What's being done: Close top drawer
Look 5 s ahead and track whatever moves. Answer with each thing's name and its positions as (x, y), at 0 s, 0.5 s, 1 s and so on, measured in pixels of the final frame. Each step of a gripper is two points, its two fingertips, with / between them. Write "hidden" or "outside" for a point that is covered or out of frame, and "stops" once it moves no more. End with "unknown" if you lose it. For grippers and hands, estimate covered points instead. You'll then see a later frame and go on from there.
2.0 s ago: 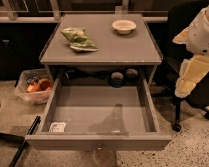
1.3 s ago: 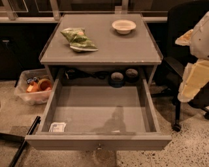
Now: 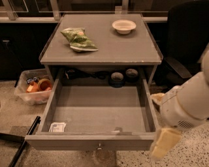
gray wooden drawer: (100, 108) (100, 108) (100, 108) (100, 108) (100, 108) (100, 108) (100, 108) (100, 107) (100, 105) (100, 101) (100, 98)
robot gripper with yellow fingers: (151, 97)/(154, 158) (141, 125)/(141, 166) (132, 150)/(132, 166) (124, 165)/(127, 166) (119, 166)/(122, 166) (119, 163)/(120, 166) (120, 152)/(120, 157) (119, 147)/(119, 151) (117, 141)/(117, 145) (115, 134)/(115, 145) (115, 124)/(116, 158)

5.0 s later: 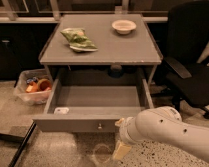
gray wooden drawer: (100, 98) (100, 93) (100, 90) (100, 90) (100, 90) (100, 88) (101, 87) (101, 85) (101, 84) stops
robot gripper with yellow fingers: (115, 124)/(116, 158) (113, 114)/(114, 149) (115, 105)/(114, 146) (111, 98)/(111, 125) (109, 97)/(109, 107) (109, 95)/(109, 105) (109, 93)/(109, 103) (110, 90)/(110, 100) (111, 87)/(110, 97) (112, 86)/(110, 95) (116, 80)/(112, 97)

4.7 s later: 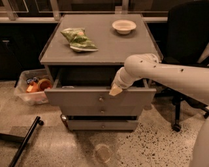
gray wooden drawer: (101, 83) (101, 83) (101, 83) (101, 83) (101, 83) (101, 83) (101, 83) (101, 83) (101, 81) (101, 80) (101, 78)
robot gripper with yellow fingers: (112, 85)/(110, 95) (118, 77)/(113, 98) (125, 69)/(116, 100) (122, 85)/(116, 106) (118, 104)/(116, 108) (115, 108)/(114, 111) (112, 105)/(112, 107) (111, 98)/(111, 101) (111, 94)/(109, 102) (111, 90)/(109, 106) (111, 87)/(108, 110)

